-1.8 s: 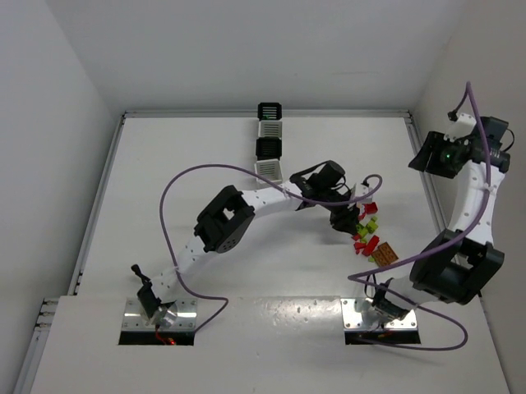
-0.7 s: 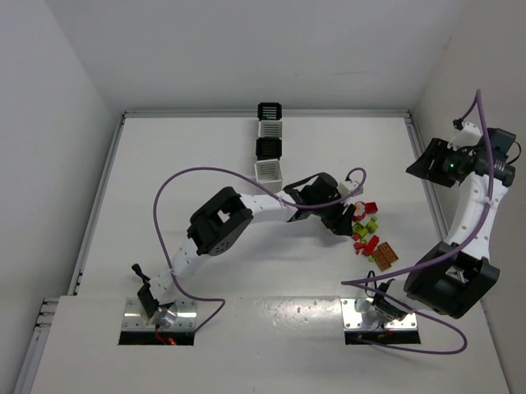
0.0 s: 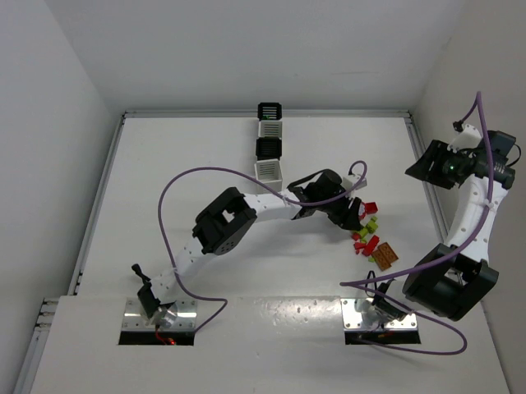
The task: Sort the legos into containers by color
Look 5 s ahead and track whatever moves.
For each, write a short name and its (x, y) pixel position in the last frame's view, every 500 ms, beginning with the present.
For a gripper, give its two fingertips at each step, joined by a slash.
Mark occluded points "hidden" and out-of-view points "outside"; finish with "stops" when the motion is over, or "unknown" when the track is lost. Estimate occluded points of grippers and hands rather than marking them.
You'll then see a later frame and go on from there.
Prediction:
lime green stepped brick: (362, 230) (362, 230) (359, 227) (347, 212) (321, 177) (279, 135) (270, 131) hidden hidden hidden hidden
lime green square brick: (372, 226) (372, 226) (372, 226) (372, 226) (372, 226) (372, 226) (372, 226) (372, 226) (372, 226) (371, 227) (352, 182)
robot's left gripper: (354, 222)/(361, 228) (354, 225)/(359, 229) (354, 224)/(354, 224) (338, 218)/(338, 218) (302, 160)/(302, 160) (258, 120)/(258, 120) (260, 124)/(261, 124) (257, 124)/(268, 126) (236, 119)/(252, 121) (223, 133)/(239, 133) (211, 144)/(228, 144)
robot's right gripper: (408, 171)/(422, 176) (408, 171)/(421, 176) (406, 174)/(419, 178) (402, 176)/(414, 180) (398, 178)/(410, 182) (395, 176)/(410, 182) (392, 180)/(408, 185) (378, 209)/(395, 207) (368, 231)/(385, 227) (366, 228)/(375, 225) (355, 190)/(359, 188)

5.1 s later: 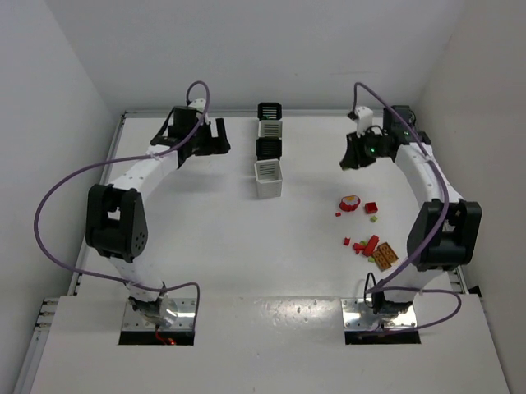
lime green square brick: (344, 167) (290, 141) hidden hidden (270, 136) stops
robot's left gripper: (206, 148)/(230, 147) (185, 159)/(209, 154) (183, 163)/(207, 160) (190, 157)/(214, 158) (223, 158)/(244, 165) (236, 162)/(256, 169) (240, 163)/(260, 171) (239, 163)/(259, 170) (239, 163)/(259, 170) (240, 163)/(260, 171) (263, 181)/(278, 191)
robot's right gripper: (342, 164)/(346, 162) (277, 131)/(281, 129) (266, 117)/(271, 116) (261, 123)/(274, 119) (316, 136)/(327, 132) (374, 211)/(382, 206) (371, 227)/(379, 223) (366, 227)/(377, 222) (367, 220)/(377, 215) (369, 216)/(373, 215) (362, 161)/(366, 159)

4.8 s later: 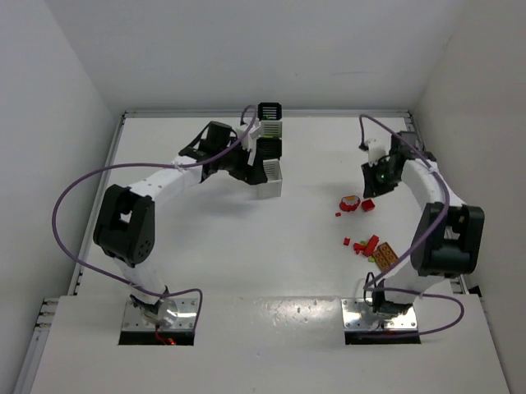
white slotted container: (268, 178) (253, 185) (242, 192) (239, 193) (239, 193) (241, 193) (255, 194) (262, 183) (266, 177) stops
robot's left gripper: (252, 171)/(268, 180) (244, 170)/(260, 174) (241, 158)/(255, 164) (217, 164)/(233, 167) (216, 174)/(232, 177) (230, 178)/(237, 180) (247, 183)/(248, 183) (257, 169)/(261, 169) (253, 159)/(267, 159) (206, 142)/(230, 139) (192, 160)/(215, 157)
robot's right gripper: (365, 196)/(369, 194) (323, 130)/(326, 129) (275, 122)/(278, 120) (272, 128)/(276, 126) (270, 129)/(277, 126) (270, 129)/(281, 124) (307, 122)/(322, 118) (329, 154)/(347, 147) (337, 181)/(355, 173) (354, 216)/(360, 209) (363, 242)/(368, 236)

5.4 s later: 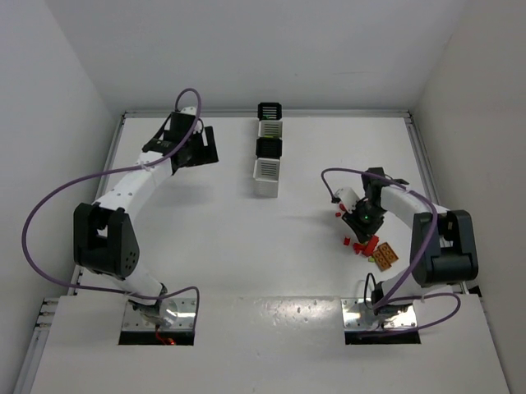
robot's left gripper: (193, 161)/(216, 158) (193, 163)/(216, 159) (192, 163)/(215, 159) (188, 153)/(215, 149) (174, 156)/(199, 149) (175, 158)/(200, 152) (186, 161)/(211, 159) (203, 165)/(227, 167) (198, 166)/(223, 168) stops
robot's right gripper: (360, 241)/(365, 236) (363, 247)/(367, 242) (349, 208)/(351, 207) (295, 127)/(297, 125) (273, 134)/(276, 133) (268, 129)/(280, 123) (303, 163)/(311, 155) (368, 264)/(368, 261) (373, 266)/(373, 262) (373, 269)/(374, 261) (374, 268)/(375, 258)

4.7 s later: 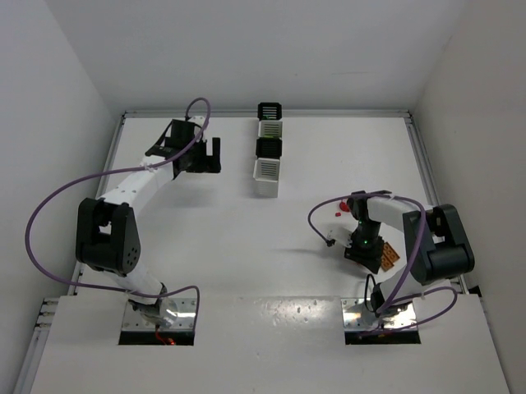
robot's left gripper: (194, 166)/(220, 167) (194, 166)/(220, 167) (193, 166)/(219, 167) (192, 168)/(218, 169) (192, 168)/(218, 169) (195, 167)/(220, 167) (199, 145)/(225, 146) (201, 146)/(226, 147) (204, 145)/(229, 147) (217, 147)/(240, 153) (219, 150)/(241, 153)
robot's right gripper: (374, 273)/(376, 264) (374, 266)/(376, 256) (369, 261)/(372, 252) (367, 260)/(369, 254) (363, 253)/(363, 251) (320, 162)/(320, 161) (273, 129)/(274, 128) (269, 126)/(270, 125) (268, 132)/(276, 127) (336, 139)/(344, 131) (347, 213)/(350, 198)

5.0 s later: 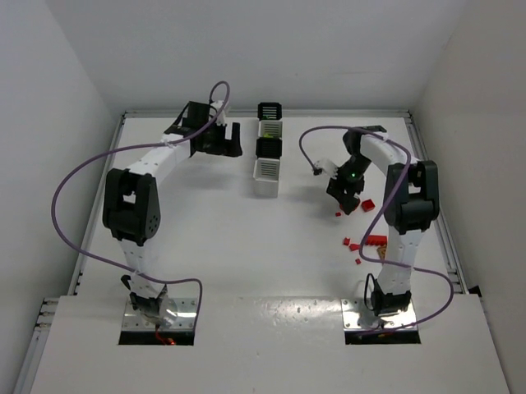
rounded red piece with flower print: (349, 204) (350, 199) (340, 177) (298, 143) (267, 143) (268, 154) stops
red square brick: (367, 205) (367, 205) (367, 205) (367, 205) hidden hidden (367, 205) (367, 205) (351, 182) (321, 154) (280, 151)
robot's left gripper: (219, 150)/(241, 153) (215, 151)/(238, 153) (213, 150)/(236, 152) (210, 154)/(233, 156) (209, 153)/(233, 155) (209, 153)/(232, 155) (209, 153)/(232, 155) (205, 156)/(229, 157) stops
robot's right gripper: (347, 213)/(350, 198) (349, 211)/(351, 193) (345, 201)/(346, 194) (289, 117)/(294, 110) (262, 144)/(266, 139) (265, 145)/(275, 132) (360, 180)/(367, 171) (363, 212)/(375, 202) (366, 208)/(370, 205) (296, 131)/(301, 126) (263, 142)/(267, 137)

